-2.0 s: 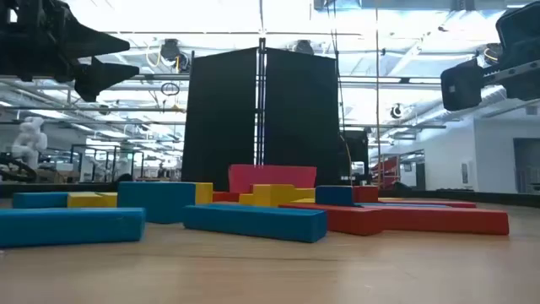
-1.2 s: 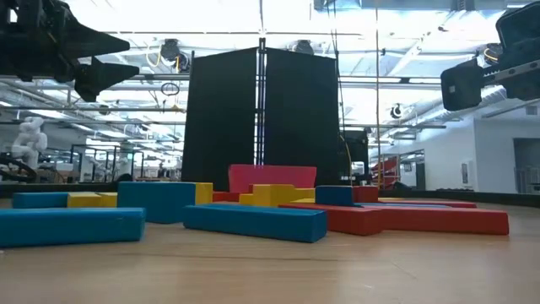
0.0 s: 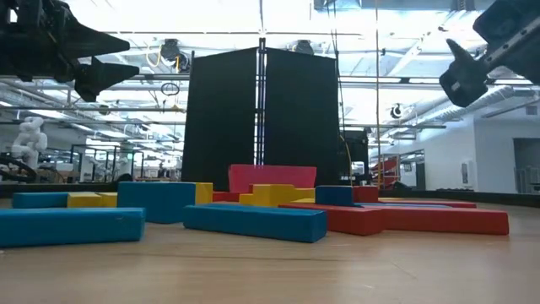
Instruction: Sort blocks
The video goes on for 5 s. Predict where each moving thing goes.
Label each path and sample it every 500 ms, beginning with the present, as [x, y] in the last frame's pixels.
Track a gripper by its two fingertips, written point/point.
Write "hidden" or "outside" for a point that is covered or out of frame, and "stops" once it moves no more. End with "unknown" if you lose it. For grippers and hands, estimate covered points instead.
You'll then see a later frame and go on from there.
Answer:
robot's left gripper: [139, 70]/[129, 45] [139, 69]/[129, 44] outside outside outside outside [134, 22]/outside [131, 99]/[126, 86] [167, 104]/[150, 80] [146, 70]/[129, 27] [111, 55]/[79, 10]
robot's right gripper: outside/[447, 46] [427, 23]/[411, 73] outside outside outside [371, 51]/[372, 62] [375, 88]/[363, 98] [427, 76]/[413, 93] [404, 90]/[385, 113] [363, 124]/[347, 136] [322, 155]/[312, 158]

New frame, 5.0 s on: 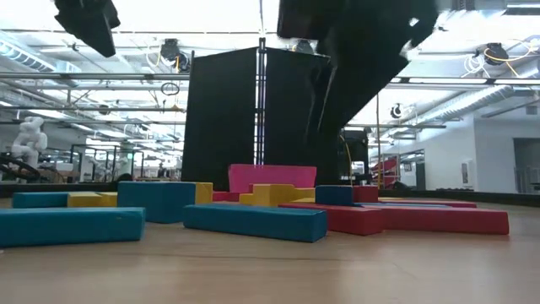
short blue block: [335, 203] [335, 203] [332, 203] [332, 203] [331, 203] [328, 203] [321, 198] [300, 171] [273, 122] [235, 14] hidden
long red block: [331, 218] [328, 218] [326, 218] [326, 218] [324, 218] [318, 218] [313, 218] [307, 217] [303, 217] stops
long yellow block: [310, 208] [308, 208] [306, 208] [306, 208] [305, 208] [303, 208] [299, 208] [291, 208] [285, 208] stops
robot's left gripper: [111, 55]/[79, 10] [110, 55]/[78, 13] [126, 55]/[104, 22] [127, 55]/[104, 24] [126, 55]/[104, 24] [125, 58]/[102, 28] [129, 57]/[108, 29] [129, 57]/[109, 29] [139, 54]/[126, 29] outside outside
robot's right gripper: [322, 155]/[312, 158] [351, 191]/[349, 193] [321, 142]/[337, 161] [306, 133]/[327, 167] [306, 150]/[332, 172] [326, 214]/[350, 218] [314, 224]/[342, 227] [314, 220]/[338, 224] [267, 135]/[291, 149] [232, 4]/[252, 26] outside

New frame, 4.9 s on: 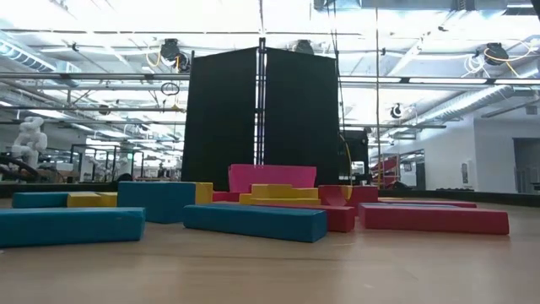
robot's left gripper: outside outside outside outside outside outside outside outside [225, 1]/outside [124, 26]/[127, 6] outside
robot's right gripper: outside outside outside outside outside outside/[230, 1] outside/[231, 3] outside/[227, 6] outside/[288, 19] [376, 3]/[372, 36] [465, 56]/[447, 77]

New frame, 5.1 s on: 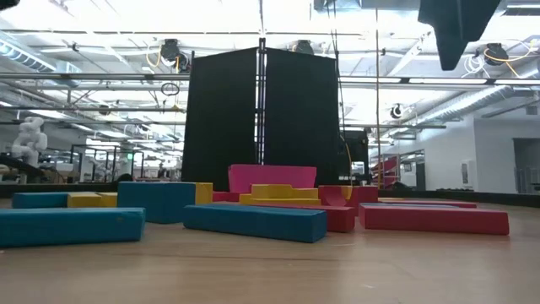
robot's left gripper: outside outside outside [16, 58]/outside [62, 62]/[59, 17] [81, 66]/[87, 27] [94, 66]/[105, 30] [165, 25]/outside outside outside outside
robot's right gripper: [466, 54]/[448, 77] [452, 50]/[435, 76] [383, 110]/[383, 126] [356, 149]/[354, 143] [348, 180]/[332, 174] [360, 217]/[347, 212] [341, 192]/[338, 190] [284, 31]/[287, 39] outside outside outside

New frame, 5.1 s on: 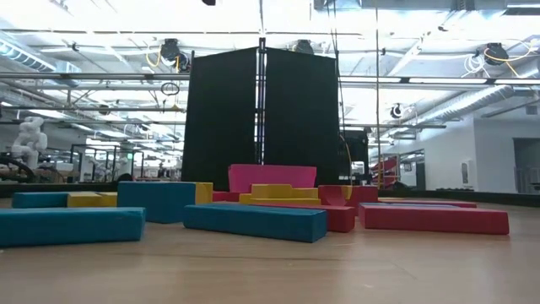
long red block: [428, 209] [428, 209] [428, 209] [428, 209] [428, 209] [428, 209] [428, 209] [428, 209] [428, 209] [431, 209] [440, 209]
red arch block: [348, 200] [348, 200] [348, 200] [348, 200] [348, 200] [348, 200] [348, 200] [348, 200] [342, 200] [331, 200] [328, 200]
robot's left gripper: outside outside outside outside [212, 10]/outside outside outside outside outside outside outside
robot's right gripper: outside outside outside outside outside outside outside [339, 17]/[338, 61] [413, 174]/[384, 188] [387, 233]/[371, 225] [388, 224]/[373, 215]

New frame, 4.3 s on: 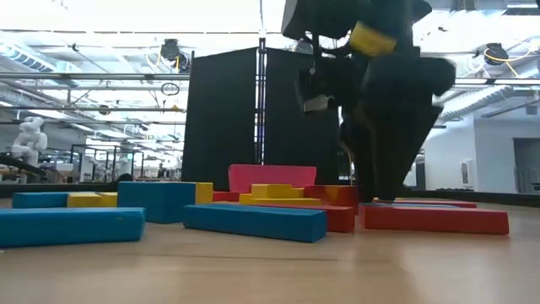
long blue block: [408, 213] [404, 212] [399, 211] [394, 210] [364, 165] hidden hidden hidden hidden hidden hidden
long red block: [435, 220] [430, 220] [425, 220] [420, 220] stops
long red block: [428, 209] [436, 209] [445, 209] [454, 209] stops
robot's left gripper: outside outside outside outside outside [132, 2]/outside outside outside outside outside outside
robot's right gripper: [384, 213]/[368, 210] [384, 225]/[370, 219] [377, 221]/[365, 214] [374, 233]/[370, 230] [288, 84]/[290, 89] outside outside outside outside outside outside

